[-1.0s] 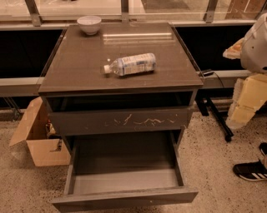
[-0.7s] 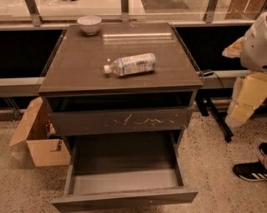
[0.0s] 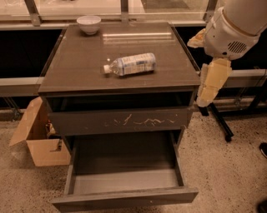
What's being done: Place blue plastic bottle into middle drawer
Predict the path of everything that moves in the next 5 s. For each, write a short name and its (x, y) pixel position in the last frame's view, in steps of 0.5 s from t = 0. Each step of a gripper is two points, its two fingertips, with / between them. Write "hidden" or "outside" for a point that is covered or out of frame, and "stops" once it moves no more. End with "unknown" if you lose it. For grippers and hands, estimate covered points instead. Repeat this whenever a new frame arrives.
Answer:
clear plastic bottle with blue label: (131, 65) (131, 65) (131, 65) (131, 65) (131, 65) (129, 65) (127, 65) (127, 67) (128, 72) (130, 68) (128, 68)
robot gripper with yellow fingers: (201, 104)/(188, 44) (185, 100)/(173, 45) (181, 98)/(170, 44) (169, 91)/(158, 40) (156, 84)/(146, 37) (140, 87)/(131, 43) (129, 91)/(121, 51) (128, 90)/(120, 56) (126, 88)/(119, 67) (127, 83)/(121, 64) (124, 81)/(120, 62)

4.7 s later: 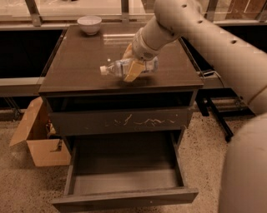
clear plastic bottle with blue label: (130, 67) (127, 68) (123, 69) (124, 72) (131, 91) (139, 111) (143, 123) (142, 137) (140, 152) (140, 160) (140, 164)
robot gripper with yellow fingers: (127, 81)/(122, 62) (123, 81)/(119, 62) (119, 82)/(116, 61) (120, 85)/(117, 63) (125, 103)/(124, 80) (131, 122)/(133, 99) (134, 133)/(138, 111) (132, 145)/(136, 128) (129, 157)/(134, 144) (129, 164)/(134, 152) (130, 167)/(135, 156)

